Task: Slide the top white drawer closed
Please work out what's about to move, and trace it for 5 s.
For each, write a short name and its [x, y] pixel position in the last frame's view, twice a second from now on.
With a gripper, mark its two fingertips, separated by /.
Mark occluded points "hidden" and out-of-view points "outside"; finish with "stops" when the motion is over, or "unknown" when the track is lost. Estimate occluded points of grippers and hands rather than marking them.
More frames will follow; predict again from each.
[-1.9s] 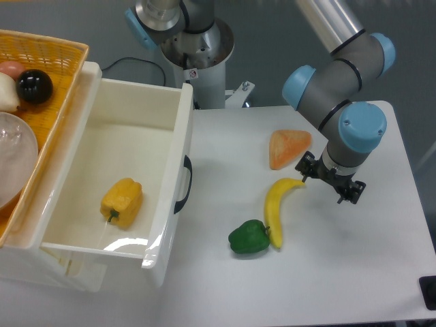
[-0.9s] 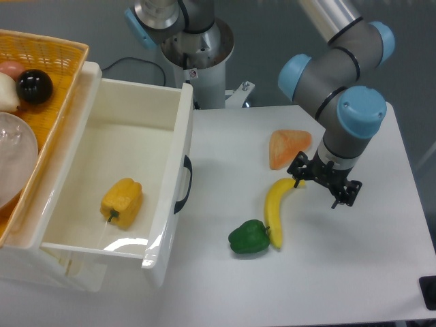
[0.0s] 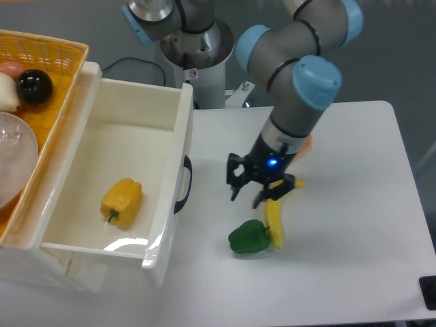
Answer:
gripper: [255, 205]/[232, 197] [214, 206]/[199, 198] [219, 203]/[204, 195] [206, 189]/[199, 186] [203, 189]/[196, 186] [199, 186]/[192, 183] [191, 183]/[184, 179] [189, 181]/[183, 178] [199, 184]/[184, 176] [200, 185]/[189, 179] [196, 185]/[191, 183]

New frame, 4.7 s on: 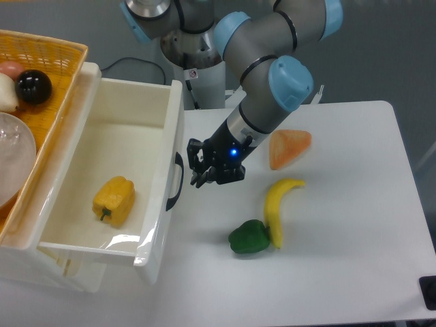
top white drawer: [112, 174] [112, 174] [112, 174] [111, 174] [109, 174] [106, 174] [102, 173] [97, 172] [91, 172] [84, 172] [79, 172]
yellow bell pepper: [114, 200] [114, 200] [114, 200] [113, 200] [110, 200] [106, 199] [99, 198] [90, 197] [80, 196] [70, 195] [60, 194]
gripper: [199, 185]/[191, 181] [195, 185]/[191, 183] [190, 187]/[188, 185] [184, 186]/[183, 186] [180, 185]/[180, 185] [176, 181]/[176, 181] [168, 178]/[168, 178] [159, 177]/[159, 177] [149, 173]/[149, 173] [138, 171]/[138, 171] [127, 170]/[126, 170]

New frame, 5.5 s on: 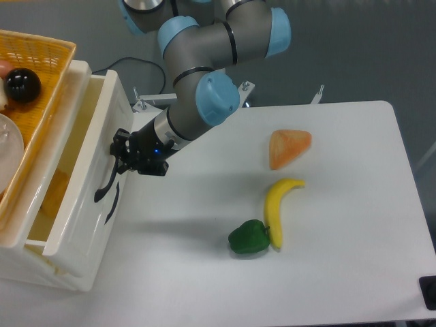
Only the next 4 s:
top white drawer: [73, 172] [71, 172] [68, 172] [65, 172] [62, 172] stops
gripper: [119, 170]/[119, 169] [117, 170]/[116, 170] [110, 170]/[110, 170] [104, 170]/[104, 169] [99, 171]/[99, 171] [115, 181]/[110, 177] [209, 199]/[175, 177] [296, 195]/[261, 175] [365, 184]/[338, 158]

